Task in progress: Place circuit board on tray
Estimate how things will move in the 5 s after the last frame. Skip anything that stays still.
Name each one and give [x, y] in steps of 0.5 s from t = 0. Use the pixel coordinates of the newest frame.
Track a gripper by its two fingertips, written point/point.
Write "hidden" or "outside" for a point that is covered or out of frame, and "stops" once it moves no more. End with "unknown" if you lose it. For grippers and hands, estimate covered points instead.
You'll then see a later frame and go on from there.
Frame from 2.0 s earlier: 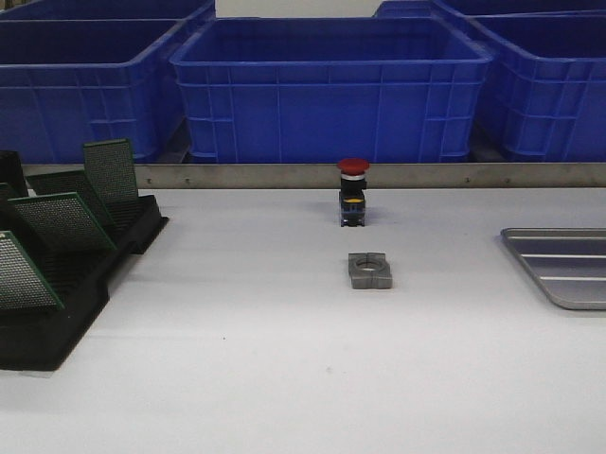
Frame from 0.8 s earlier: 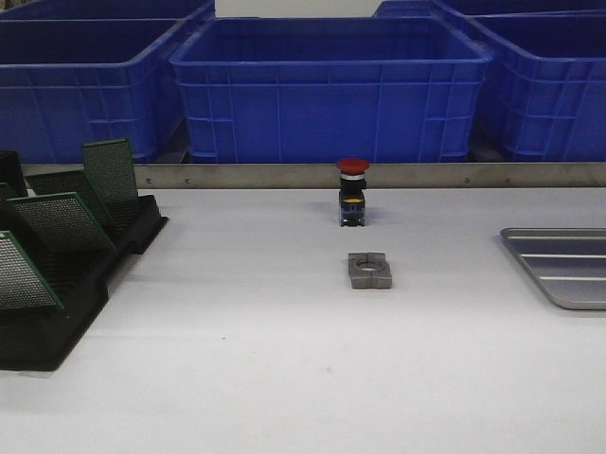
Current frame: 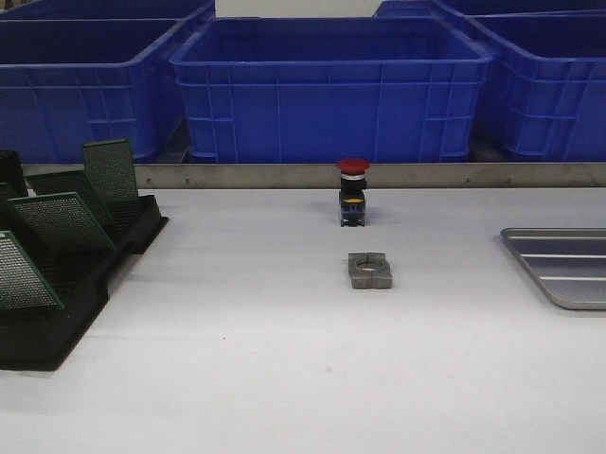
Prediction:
green perforated circuit board: [4, 272] [4, 272] [4, 272] [4, 272] [3, 249] [38, 236] [127, 249] [216, 261] [234, 262] stops
robot's left gripper: outside outside outside outside outside outside [103, 198]/[102, 199] [225, 267]/[224, 269] [227, 265]/[227, 266] stops
robot's right gripper: outside outside outside outside outside outside outside outside outside [583, 139]/outside [335, 260]/[375, 221]

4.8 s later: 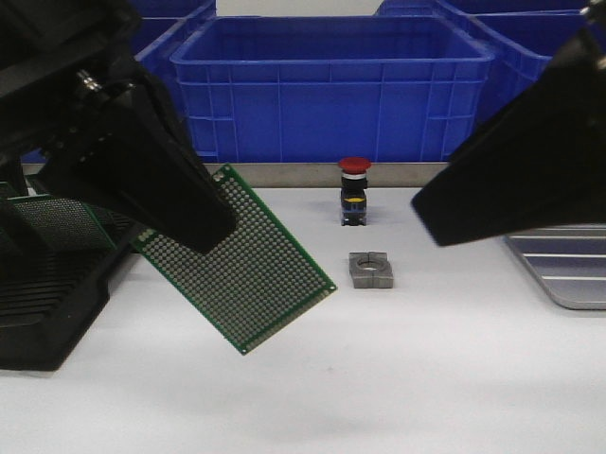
green perforated circuit board: [234, 260] [234, 260] [229, 270] [383, 201] [489, 225] [573, 249] [571, 265] stops
green perforated circuit board: [62, 223] [62, 223] [62, 223] [62, 223] [62, 223] [62, 223] [62, 223] [62, 223] [62, 223] [58, 215] [92, 200]
robot's left gripper: [228, 263]/[228, 265] [228, 263]/[228, 265] [230, 261]/[227, 270] [210, 128]/[200, 156] [212, 126]/[203, 153] [213, 126]/[204, 153] [177, 121]/[166, 153] [63, 141]/[48, 179] [98, 200]/[90, 236] [99, 228]/[97, 236] [84, 174]/[83, 175]
robot's right gripper: [416, 216]/[453, 184] [243, 269]/[289, 234] [226, 276]/[227, 275] [367, 211]/[368, 211] [598, 203]/[599, 203] [583, 226]/outside [579, 106]/outside [584, 38]/outside [584, 39]/outside [585, 40]/outside [581, 41]/outside

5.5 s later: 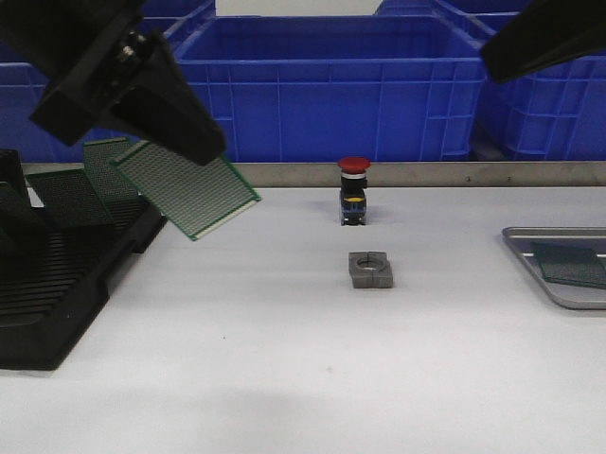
green perforated circuit board: [186, 184] [242, 189] [263, 192] [278, 174] [415, 136] [559, 172] [570, 244] [568, 257] stops
robot's left gripper: [225, 165]/[225, 166] [313, 169]/[313, 171] [317, 166]/[317, 167] [314, 144]/[320, 184] [292, 89]/[306, 148] [292, 90]/[306, 149] [292, 91]/[306, 149] [243, 14]/[264, 56] outside outside outside
robot's right gripper: [481, 67]/[512, 59] [298, 190]/[321, 157] [304, 239]/[319, 216] [304, 223]/[305, 222] [437, 177]/[438, 177] outside [602, 244]/outside [597, 133]/outside outside outside outside

